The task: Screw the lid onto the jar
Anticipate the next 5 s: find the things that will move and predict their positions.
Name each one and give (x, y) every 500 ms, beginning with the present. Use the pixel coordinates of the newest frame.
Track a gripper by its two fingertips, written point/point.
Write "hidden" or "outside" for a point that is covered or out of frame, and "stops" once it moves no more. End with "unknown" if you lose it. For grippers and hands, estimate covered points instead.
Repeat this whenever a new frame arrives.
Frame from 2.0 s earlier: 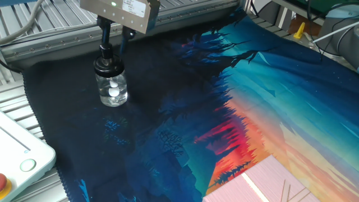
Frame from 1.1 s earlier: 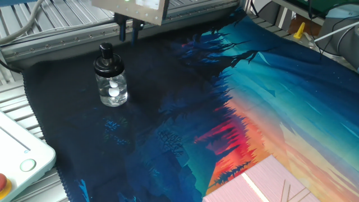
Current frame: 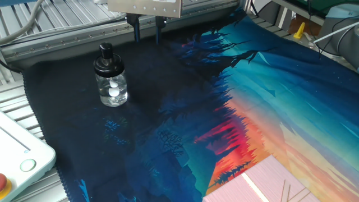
gripper: (157, 40)/(138, 38) (159, 38)/(140, 36) (161, 38)/(142, 37) (156, 38)/(136, 38) (143, 40)/(133, 40) (140, 38)/(120, 36) (125, 35)/(114, 33) (122, 34)/(112, 32) (109, 23)/(98, 23) (108, 36)/(87, 36) (116, 46)/(95, 47)

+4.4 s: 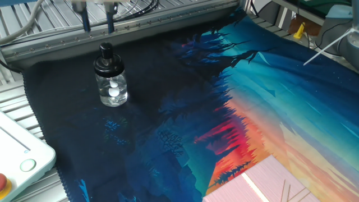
gripper: (109, 32)/(88, 32) (114, 44)/(93, 45) (118, 47)/(97, 49) (117, 46)/(96, 48) (117, 35)/(96, 37) (119, 32)/(98, 35) (113, 40)/(91, 43) (109, 49)/(88, 52) (110, 51)/(89, 53) (109, 51)/(98, 52) (105, 52)/(102, 52)

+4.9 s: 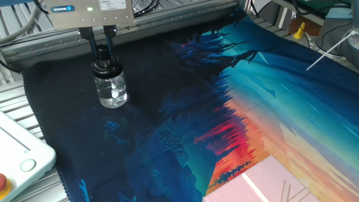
clear glass jar: (111, 89) (111, 89) (109, 90) (107, 91) (105, 92) (103, 94) (101, 96) stops
black lid with knob: (106, 63) (105, 63) (104, 63) (102, 64) (100, 65) (98, 66) (95, 68) stops
gripper: (105, 52)/(102, 52) (103, 51)/(100, 51) (102, 51)/(99, 51) (98, 51)/(95, 51) (97, 53)/(95, 52) (93, 54)/(91, 53) (91, 56)/(90, 54) (95, 61)/(88, 53) (98, 62)/(87, 50) (98, 58)/(86, 51) (108, 56)/(91, 52)

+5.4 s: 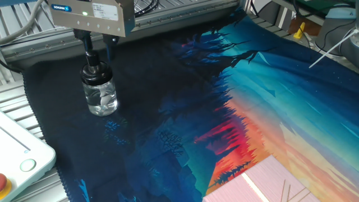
gripper: (109, 57)/(90, 54) (107, 57)/(86, 55) (105, 59)/(83, 58) (104, 57)/(82, 57) (104, 57)/(81, 57) (100, 58)/(89, 58) (102, 56)/(91, 56) (101, 57)/(90, 58) (98, 57)/(88, 57) (91, 62)/(88, 62) (88, 61)/(84, 61)

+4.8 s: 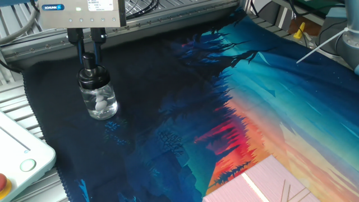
clear glass jar: (99, 100) (95, 101) (94, 101) (90, 99) (87, 98) (84, 96) (87, 91) (90, 87) (93, 82) (94, 76) (94, 69)
black lid with knob: (93, 73) (88, 73) (86, 74) (83, 72) (80, 70) (77, 68) (80, 64) (82, 59) (86, 54) (87, 48) (87, 41)
gripper: (90, 62)/(86, 62) (86, 61)/(83, 61) (84, 62)/(82, 62) (83, 58)/(80, 58) (77, 57)/(75, 57) (76, 57)/(74, 56) (78, 52)/(76, 51) (81, 47)/(79, 46) (84, 42)/(82, 41) (86, 33)/(84, 32) (85, 26)/(83, 25)

